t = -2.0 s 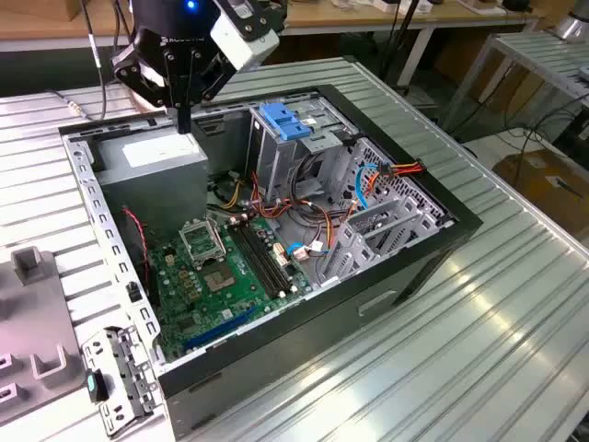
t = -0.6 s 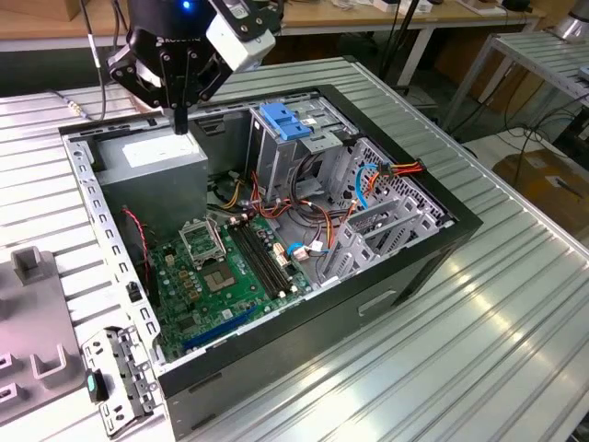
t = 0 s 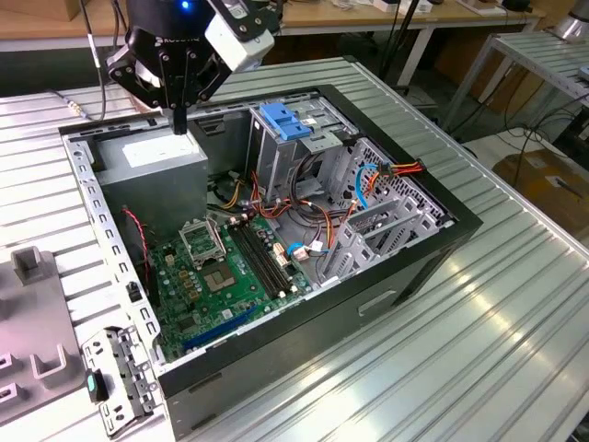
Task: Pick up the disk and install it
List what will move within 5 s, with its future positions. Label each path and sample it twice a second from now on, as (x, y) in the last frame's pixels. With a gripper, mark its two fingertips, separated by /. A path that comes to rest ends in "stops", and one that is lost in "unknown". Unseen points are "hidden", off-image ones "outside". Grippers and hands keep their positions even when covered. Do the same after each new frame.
gripper: (182, 132)/(181, 132) (179, 133)/(178, 133) (173, 134)/(172, 134) (168, 135)/(167, 135) (156, 138)/(156, 138) (145, 140)/(144, 140) (137, 142)/(136, 142) (130, 143)/(129, 144) (121, 145)/(121, 145) (113, 147)/(113, 147) (104, 149)/(104, 149)

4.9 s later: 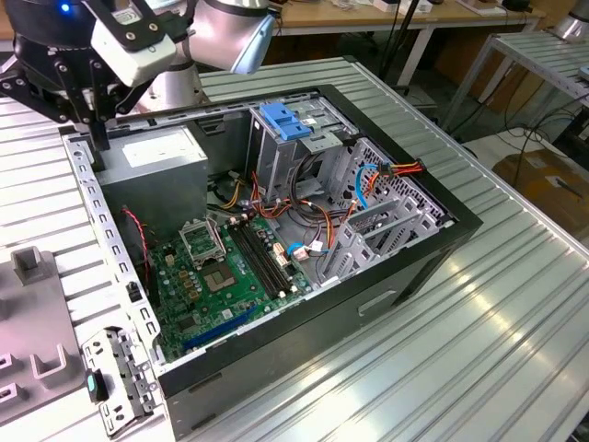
gripper: (106, 149)/(106, 149) (97, 151)/(97, 151) (88, 153)/(88, 153) (77, 155)/(76, 155) (66, 158)/(66, 158) (55, 160)/(55, 160) (46, 162)/(45, 162) (34, 165)/(33, 165) (23, 167)/(23, 168) (10, 170)/(10, 171) outside

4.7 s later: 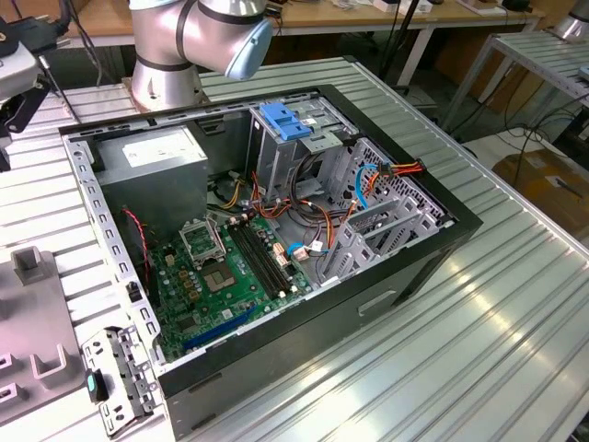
gripper: (5, 171)/(4, 172) outside outside outside outside outside outside outside outside outside outside

